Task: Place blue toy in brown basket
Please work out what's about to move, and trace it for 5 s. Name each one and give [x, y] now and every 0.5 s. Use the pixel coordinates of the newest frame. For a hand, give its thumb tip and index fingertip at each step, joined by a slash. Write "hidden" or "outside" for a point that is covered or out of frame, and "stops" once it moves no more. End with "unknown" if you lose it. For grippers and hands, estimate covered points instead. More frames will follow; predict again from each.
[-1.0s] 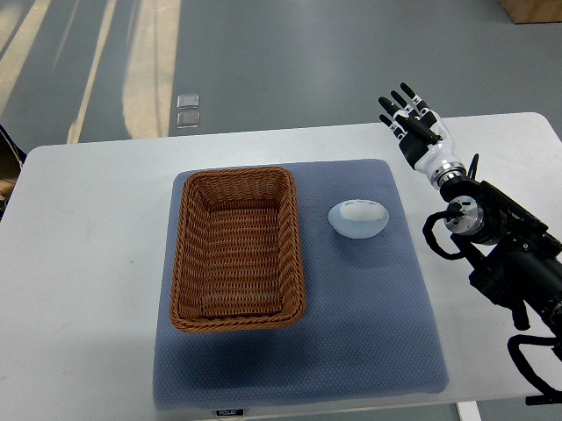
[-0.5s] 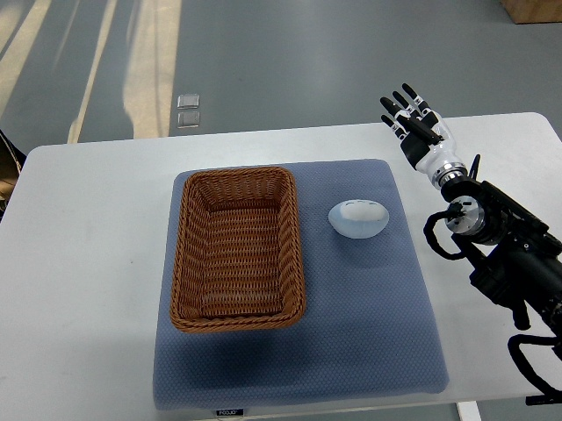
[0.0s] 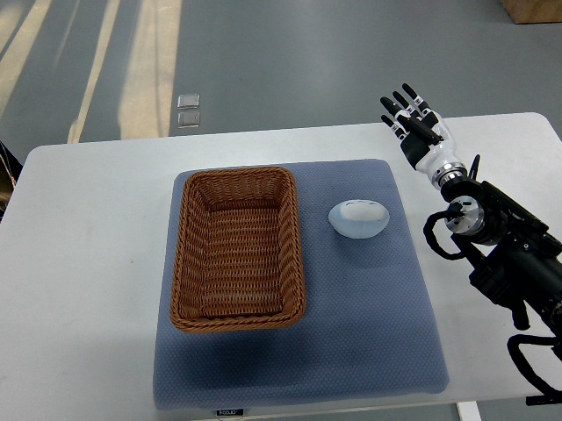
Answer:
light blue plush toy: [358, 218] [358, 218] [358, 218] [358, 218] [358, 218] [358, 218] [358, 218] [359, 219] [352, 197] [315, 154] [240, 193]
right five-fingered robot hand: [398, 118]/[405, 86] [413, 112]/[419, 80] [429, 79]/[453, 37] [424, 122]/[392, 58] [415, 177]/[370, 132] [383, 216]/[344, 174] [361, 235]/[323, 197] [360, 231]/[336, 204] [346, 203]/[330, 179] [309, 161]/[292, 135] [235, 199]/[216, 173]

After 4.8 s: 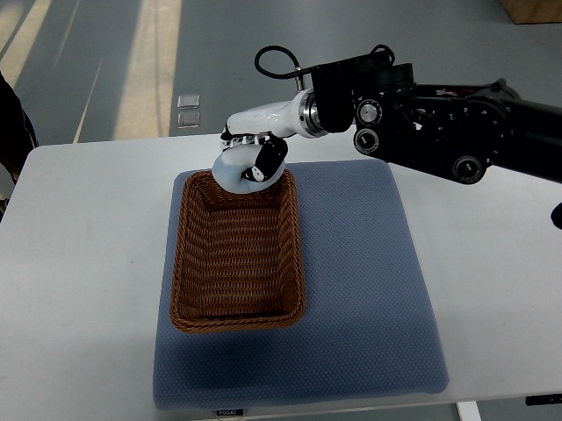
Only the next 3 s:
light blue plush toy: [249, 168] [227, 229] [225, 235] [223, 241] [220, 247] stops
right five-fingered robot hand: [243, 175]/[223, 148] [223, 235]/[205, 210] [242, 195]/[230, 160] [261, 154]/[256, 110] [279, 114]/[281, 60] [334, 112]/[347, 78] [388, 110]/[413, 96]

